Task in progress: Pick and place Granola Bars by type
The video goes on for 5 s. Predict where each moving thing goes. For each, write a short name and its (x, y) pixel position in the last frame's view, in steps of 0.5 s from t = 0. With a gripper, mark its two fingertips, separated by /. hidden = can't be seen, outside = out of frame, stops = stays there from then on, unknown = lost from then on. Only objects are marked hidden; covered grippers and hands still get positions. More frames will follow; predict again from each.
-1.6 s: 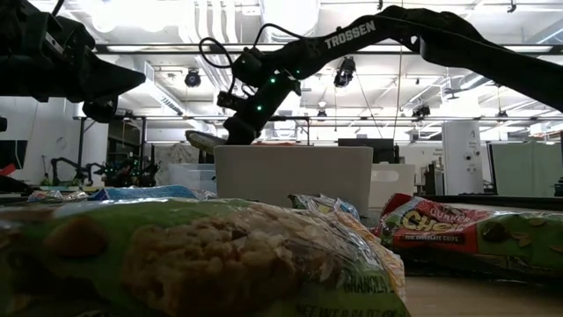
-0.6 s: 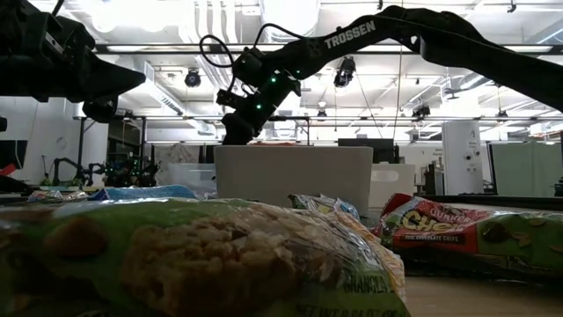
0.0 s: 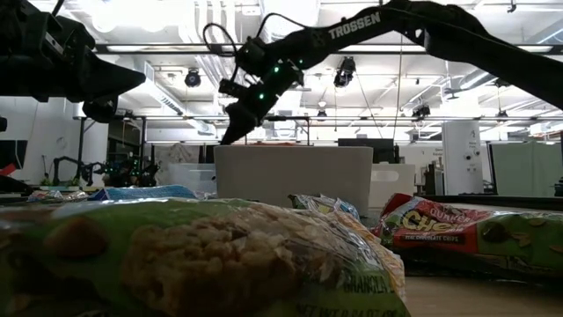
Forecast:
robot's right gripper: (222, 144)/(223, 144) (228, 104)/(228, 104) (237, 74)/(237, 74) (270, 9)/(270, 9) outside outside outside outside outside outside outside

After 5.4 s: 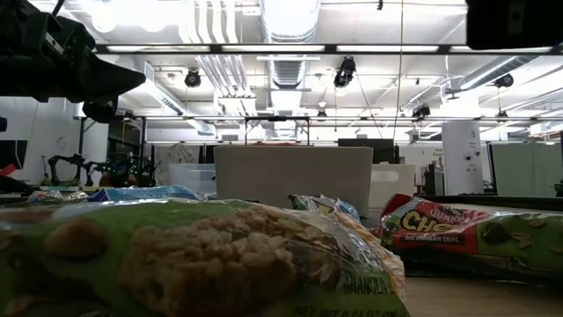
robot's right gripper: outside outside/(476, 23) (495, 52)/(499, 126) (531, 149)/(527, 198) (535, 166)/(527, 203) (505, 160)/(504, 205) (501, 147)/(497, 211) (500, 209)/(493, 253) (498, 221)/(497, 256) (498, 234)/(501, 261) (502, 242)/(505, 263)

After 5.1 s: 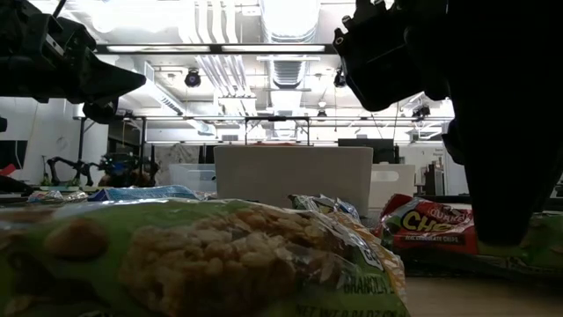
red and green Chewy granola bar: (479, 238) (479, 239) (479, 233) (468, 169) (423, 49) (330, 71) (285, 86) (274, 94) (271, 83) (250, 72) (233, 86)
robot's right gripper: (503, 244)/(506, 263) (508, 249)/(509, 262) (508, 253)/(509, 261) (480, 179)/(482, 191) (359, 56)/(364, 71) (291, 71)/(296, 80) (264, 87)/(268, 92) (263, 92)/(265, 94) (264, 76)/(266, 78) (242, 65)/(245, 67) (229, 82)/(231, 83)

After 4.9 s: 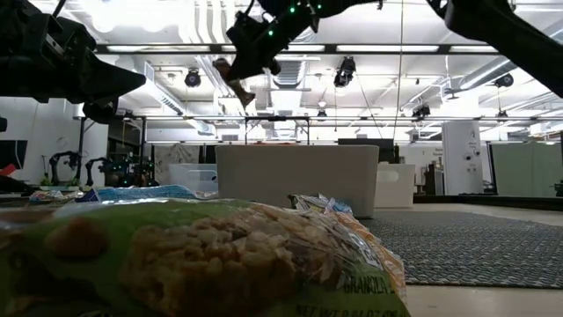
red and green Chewy granola bar: (234, 83) (229, 107) (220, 123) (213, 136) (214, 141) (215, 143) (216, 144) hidden hidden hidden hidden
robot's right gripper: (229, 78)/(231, 79) (223, 103)/(225, 102) (212, 129)/(214, 128) (210, 133)/(212, 132) (212, 140)/(213, 139) (212, 142)/(214, 141) (211, 145)/(215, 143) (211, 145)/(215, 143) (213, 141)/(215, 140) (217, 109)/(217, 109) (235, 40)/(235, 40)

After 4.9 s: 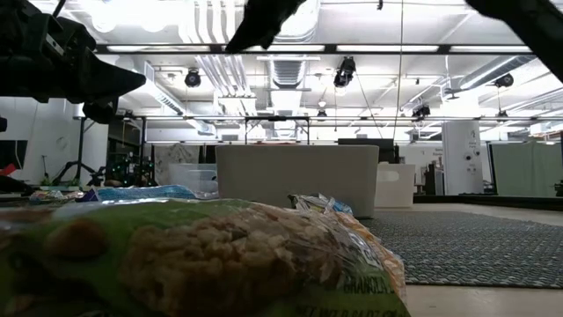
robot's right gripper: (228, 52)/(228, 52) outside outside outside outside outside (351, 60)/(351, 60) (381, 103)/(352, 99) (390, 105)/(327, 90) (380, 148)/(316, 130) (364, 181)/(303, 160)

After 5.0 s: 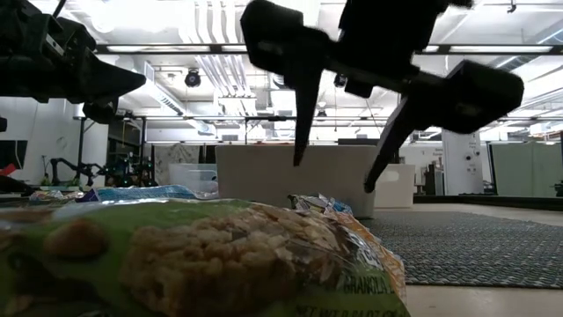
blue granola bar: (324, 212) (324, 212) (324, 212) (326, 212) (322, 205) (313, 191) (297, 162) (272, 115) (251, 73) (284, 77) (326, 86)
robot's right gripper: (361, 184)/(301, 162) (354, 212)/(295, 191) (353, 230)/(295, 210) (344, 227)/(299, 212) (333, 223)/(311, 216) (325, 219)/(313, 215) (284, 139)/(274, 134) (269, 90)/(262, 86) (266, 85)/(263, 83) (292, 93)/(291, 92) (338, 92)/(337, 91)

